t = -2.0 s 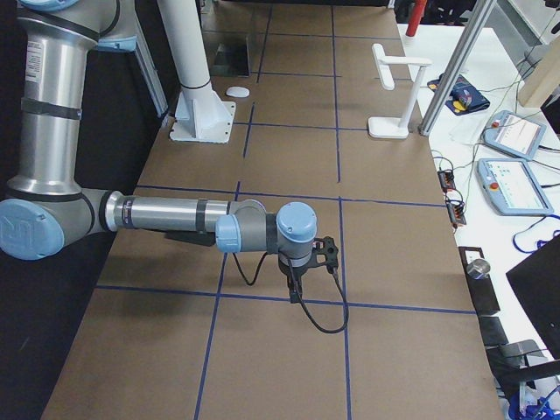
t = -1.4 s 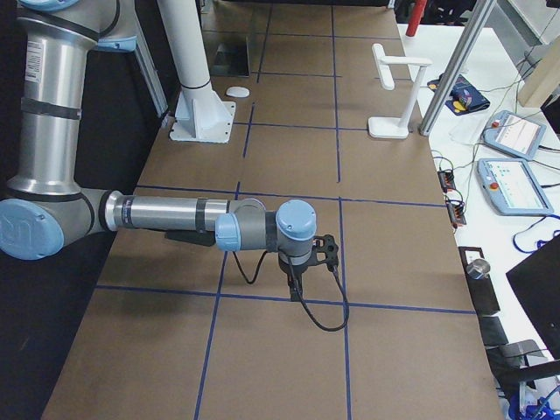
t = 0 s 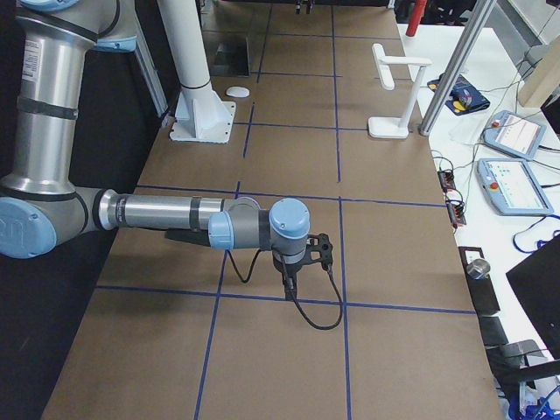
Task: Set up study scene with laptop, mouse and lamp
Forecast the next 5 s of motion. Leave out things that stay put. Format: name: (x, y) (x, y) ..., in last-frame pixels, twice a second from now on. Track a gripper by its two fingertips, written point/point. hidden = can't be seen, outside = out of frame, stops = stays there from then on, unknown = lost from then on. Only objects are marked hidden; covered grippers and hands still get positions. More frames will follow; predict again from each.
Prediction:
grey laptop: (236, 52) (236, 52) (236, 52) (236, 52) (236, 52) (236, 51) (237, 51) (249, 54) (262, 57) (276, 62) (295, 70)
robot's left gripper: (306, 15)/(296, 16) (290, 18)/(275, 16) (272, 20)/(255, 16) (264, 27)/(247, 22) (262, 29)/(246, 24) (260, 33)/(248, 29) (257, 34)/(253, 33) (264, 29)/(263, 29) (274, 28)/(273, 27) (291, 29)/(290, 29) (311, 35)/(310, 35)

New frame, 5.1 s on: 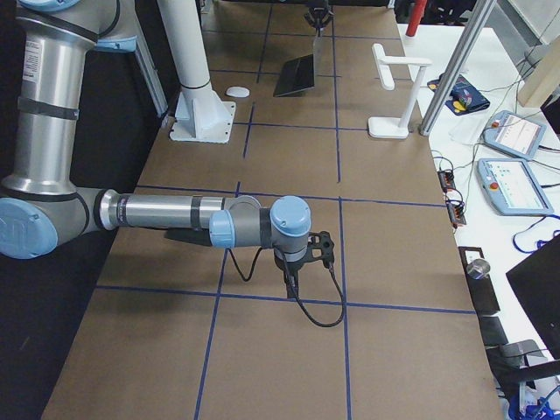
grey laptop: (299, 72) (312, 85) (324, 97) (330, 104) (332, 106) stops
robot's left gripper: (316, 37)/(315, 37) (339, 47)/(338, 47) (350, 62)/(348, 62) (353, 77)/(352, 77) (354, 78)/(351, 78) (359, 66)/(339, 69) (352, 50)/(332, 53) (337, 41)/(321, 46) (325, 21)/(315, 29) (313, 9)/(306, 18) (309, 9)/(302, 17)
robot's right gripper: (288, 263)/(291, 292) (288, 262)/(291, 292) (289, 263)/(291, 292) (289, 263)/(291, 293) (288, 263)/(290, 293) (288, 263)/(290, 293) (288, 263)/(290, 293) (288, 262)/(290, 292) (289, 259)/(292, 289) (281, 255)/(281, 285) (259, 246)/(256, 274)

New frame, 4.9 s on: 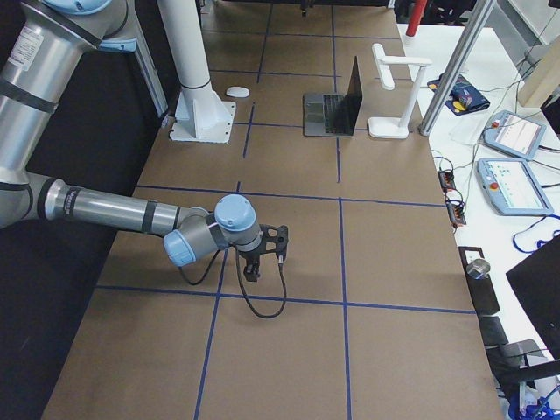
black mouse pad: (192, 233) (192, 233) (192, 233) (192, 233) (192, 233) (192, 233) (192, 233) (193, 232) (194, 231) (211, 220) (230, 207)
robot's right gripper: (263, 248)/(259, 276) (242, 236)/(237, 263) (232, 231)/(227, 257) (228, 229)/(223, 254) (221, 229)/(215, 252) (211, 229)/(205, 252) (210, 228)/(204, 249) (207, 237)/(206, 242) (211, 238)/(211, 239) (229, 226)/(229, 226) (250, 211)/(250, 212)

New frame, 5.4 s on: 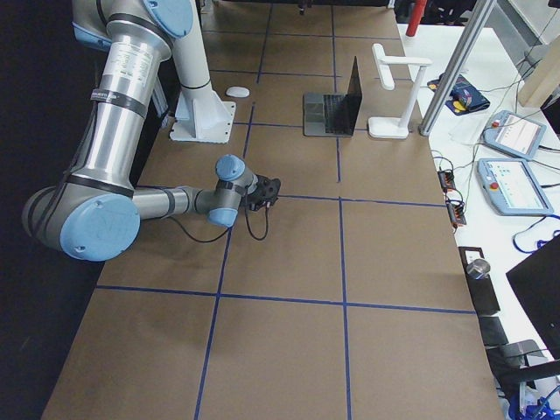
black mouse pad: (248, 195) (285, 177) (315, 162) (329, 156) (334, 153) stops
robot's left gripper: (307, 9)/(300, 16) (307, 9)/(300, 16) (307, 9)/(300, 16) (307, 9)/(300, 16) (307, 9)/(300, 16) (307, 9)/(300, 16) (309, 9)/(302, 16) (311, 11)/(303, 18) (300, 28)/(292, 34) (287, 40)/(279, 48) (264, 61)/(257, 70)
robot's right gripper: (269, 200)/(269, 201) (296, 183)/(296, 183) (328, 167)/(328, 168) (346, 160)/(346, 161) (345, 155)/(345, 156) (341, 153)/(341, 154) (342, 152)/(338, 165) (342, 157)/(341, 174) (340, 189)/(344, 209) (319, 239)/(328, 263) (288, 269)/(295, 298)

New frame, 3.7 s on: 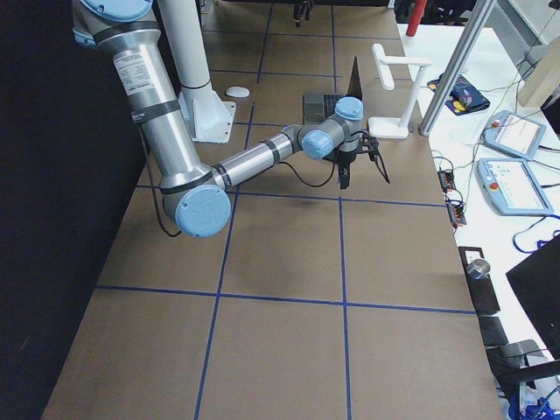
white computer mouse: (237, 92) (237, 92) (237, 92) (237, 92) (237, 92) (237, 92) (238, 92) (239, 92) (243, 92) (260, 96) (277, 99)
robot's left gripper: (305, 21)/(297, 27) (295, 33)/(287, 40) (277, 50)/(270, 59) (249, 70)/(243, 80) (238, 84)/(232, 93) (237, 88)/(232, 98) (238, 88)/(232, 99) (238, 90)/(234, 98) (245, 88)/(242, 95) (259, 82)/(256, 88) (275, 89)/(272, 96)
robot's right gripper: (341, 170)/(343, 188) (334, 212)/(341, 234) (301, 259)/(310, 286) (285, 271)/(291, 301) (285, 270)/(291, 300) stops

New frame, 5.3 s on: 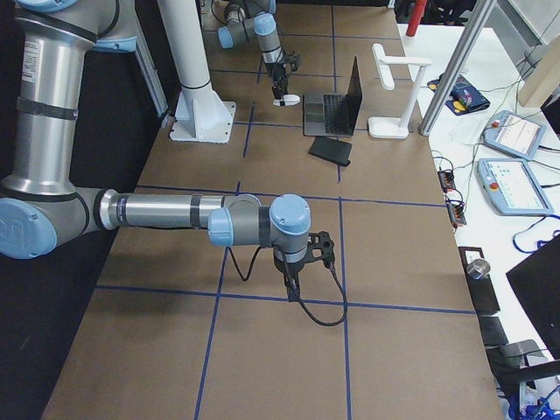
white computer mouse: (286, 101) (303, 117) (320, 133) (331, 146) (328, 148) stops
robot's left gripper: (287, 100)/(284, 107) (312, 124)/(311, 133) (329, 139)/(328, 149) (329, 143)/(328, 153) (326, 142)/(324, 155) (327, 137)/(325, 151) (325, 118)/(322, 130) (319, 87)/(313, 97) (323, 57)/(316, 66) (330, 28)/(321, 35) (325, 2)/(319, 10)

